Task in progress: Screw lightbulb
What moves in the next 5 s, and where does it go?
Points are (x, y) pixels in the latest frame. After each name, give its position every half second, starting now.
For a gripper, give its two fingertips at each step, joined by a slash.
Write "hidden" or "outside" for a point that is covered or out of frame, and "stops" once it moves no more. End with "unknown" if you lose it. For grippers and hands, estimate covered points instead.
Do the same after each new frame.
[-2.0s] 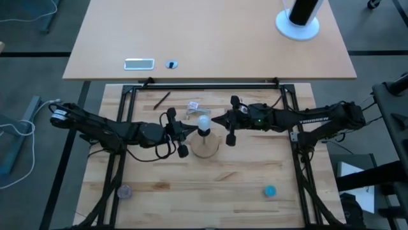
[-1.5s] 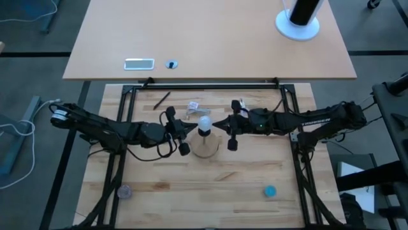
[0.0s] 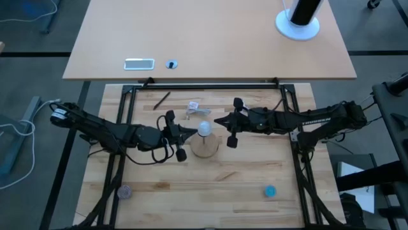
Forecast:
robot's left gripper: (198, 130)/(198, 130) (198, 128)/(198, 128) (195, 131)/(195, 131) (195, 130)/(195, 130) (195, 126)/(195, 126) (192, 136)/(192, 136) (195, 130)/(195, 130) (196, 126)/(196, 126) (195, 123)/(195, 123) (194, 123)/(194, 123) (192, 124)/(192, 124)
robot's right gripper: (214, 121)/(214, 121) (214, 123)/(214, 123) (217, 127)/(217, 127) (213, 128)/(213, 128) (211, 126)/(211, 126) (214, 125)/(214, 125) (210, 128)/(210, 128) (209, 125)/(209, 125) (209, 125)/(209, 125) (210, 125)/(210, 125) (214, 124)/(214, 124)

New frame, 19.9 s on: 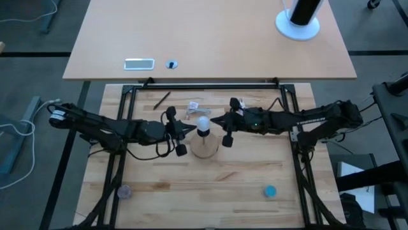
robot's right gripper: (210, 121)/(210, 121) (210, 129)/(210, 129) (212, 121)/(212, 121) (211, 127)/(211, 127) (215, 122)/(215, 122) (211, 123)/(211, 123) (210, 129)/(210, 129) (212, 121)/(212, 121) (211, 127)/(211, 127) stops

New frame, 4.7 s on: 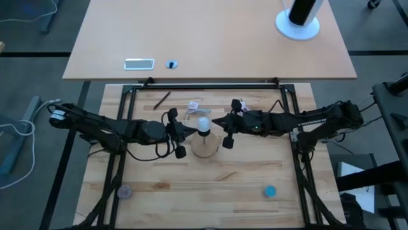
robot's left gripper: (197, 130)/(197, 130) (196, 124)/(196, 124) (195, 130)/(195, 130) (195, 124)/(195, 124) (195, 126)/(195, 126) (195, 126)/(195, 126) (195, 127)/(195, 127) (195, 125)/(195, 125) (193, 124)/(193, 124) (193, 123)/(193, 123) (194, 119)/(194, 119)
robot's right gripper: (212, 121)/(212, 121) (210, 130)/(210, 130) (213, 122)/(213, 122) (210, 127)/(210, 127) (214, 123)/(214, 123) stops

